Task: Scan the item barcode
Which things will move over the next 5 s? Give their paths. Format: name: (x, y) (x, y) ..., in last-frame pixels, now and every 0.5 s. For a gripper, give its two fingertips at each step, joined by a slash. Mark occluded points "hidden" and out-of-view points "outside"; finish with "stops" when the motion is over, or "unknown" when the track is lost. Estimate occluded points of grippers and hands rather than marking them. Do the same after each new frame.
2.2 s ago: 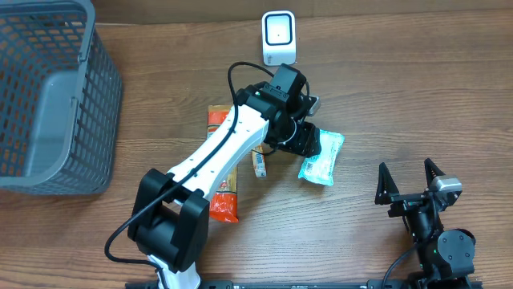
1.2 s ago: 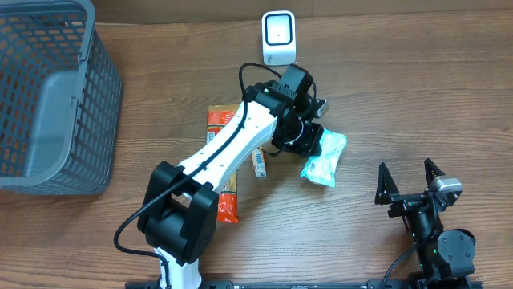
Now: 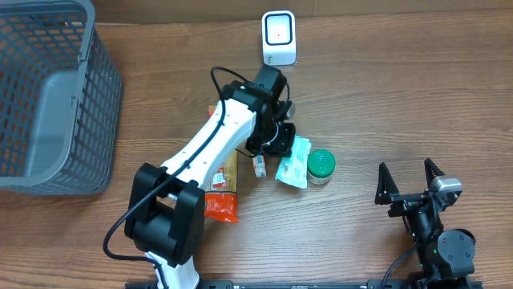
robot's left gripper: (286, 155)/(286, 155) (283, 155)/(283, 155) (280, 153)/(282, 153) (271, 166)/(271, 166) (265, 160)/(266, 160) (267, 156)/(271, 156) (274, 151)/(277, 151) (270, 112)/(273, 112) (178, 121)/(191, 115) (153, 133)/(188, 114) (153, 133)/(188, 114)
robot's right gripper: (382, 166)/(424, 161) (382, 166)/(424, 161) (382, 165)/(424, 161) (382, 166)/(424, 161) (382, 165)/(424, 161) (382, 166)/(424, 161) (382, 165)/(424, 161) (382, 165)/(424, 161) (382, 166)/(424, 161) (382, 166)/(424, 161) (378, 171)/(416, 168)

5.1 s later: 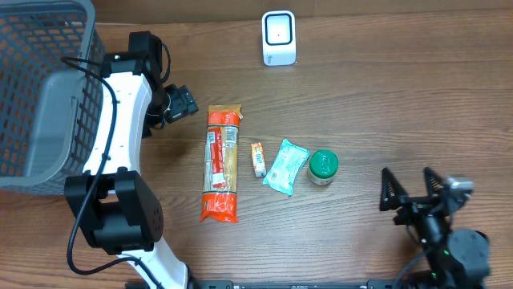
robot's right gripper: (384, 171)/(423, 169) (414, 150)/(462, 160) (378, 126)/(413, 140) (326, 151)/(366, 162) (306, 160)/(343, 167) (310, 167)/(341, 173) (310, 161)/(337, 172) (306, 163)/(335, 170) (306, 161)/(339, 165) (309, 162)/(334, 163) (310, 165)/(338, 166)

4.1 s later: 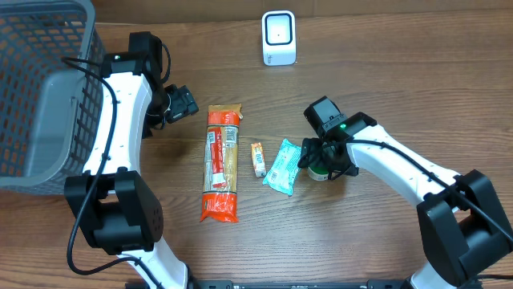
green-lidded jar: (321, 164) (324, 167) (328, 170) (328, 165) (325, 144) (322, 144) (317, 143) (315, 141) (324, 137) (336, 132) (348, 126)
robot's right gripper: (307, 163)/(339, 167) (309, 162)/(334, 163) (311, 167)/(338, 169) (317, 167)/(342, 168) (309, 139)/(333, 146) (308, 128)/(323, 148) (302, 131)/(314, 157) (300, 128)/(310, 156) (300, 128)/(310, 156) (302, 125)/(314, 150) (339, 122)/(360, 138)

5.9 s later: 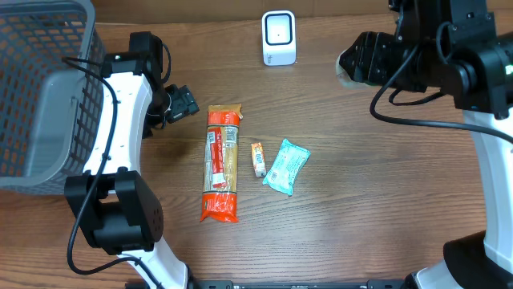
green-lidded jar: (356, 68) (326, 44) (306, 23) (287, 9) (278, 6) (279, 9) (280, 14) (292, 25) (349, 64) (406, 103) (415, 125)
robot's right gripper: (346, 59)/(376, 64) (314, 44)/(343, 39) (290, 33)/(315, 28) (279, 1)/outside (267, 6)/(290, 1) (273, 9)/(295, 7) (274, 19)/(295, 18) (274, 13)/(295, 12) outside (396, 97)/(423, 102) (403, 130)/(426, 138)

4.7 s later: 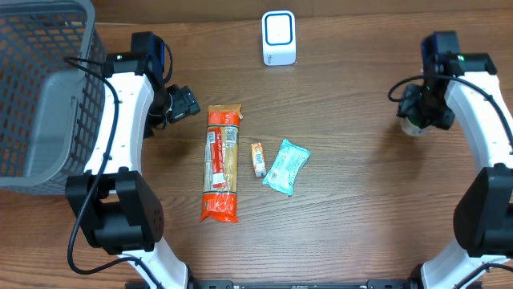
green-lidded jar: (415, 120) (414, 128) (414, 137) stops
robot's right gripper: (404, 116)/(430, 123) (394, 135)/(430, 147) (395, 95)/(435, 110) (326, 118)/(360, 128) (299, 152)/(333, 149) (313, 163)/(348, 161) (309, 139)/(310, 139) (290, 156)/(290, 156) (306, 168)/(306, 168) (303, 159)/(327, 158) (302, 167)/(323, 159)

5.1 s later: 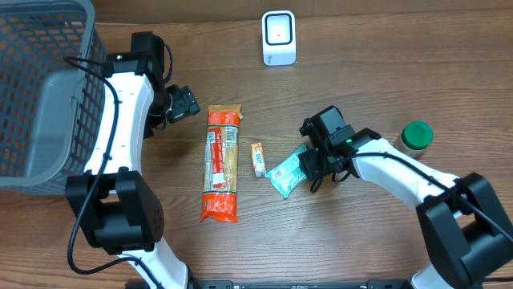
teal wipes packet: (291, 171) (292, 173) (297, 175) (297, 175) (298, 176) (299, 178) (299, 178) (293, 173) (301, 173) (305, 174) (303, 145)
robot's right gripper: (302, 168)/(321, 160) (305, 172)/(321, 165) (312, 172)/(332, 165) (307, 165)/(327, 157) (309, 169)/(327, 162) (311, 174)/(328, 167) (317, 171)/(318, 171) (310, 165)/(310, 165) (322, 165)/(322, 165) (327, 167)/(327, 167) (327, 167)/(327, 167)

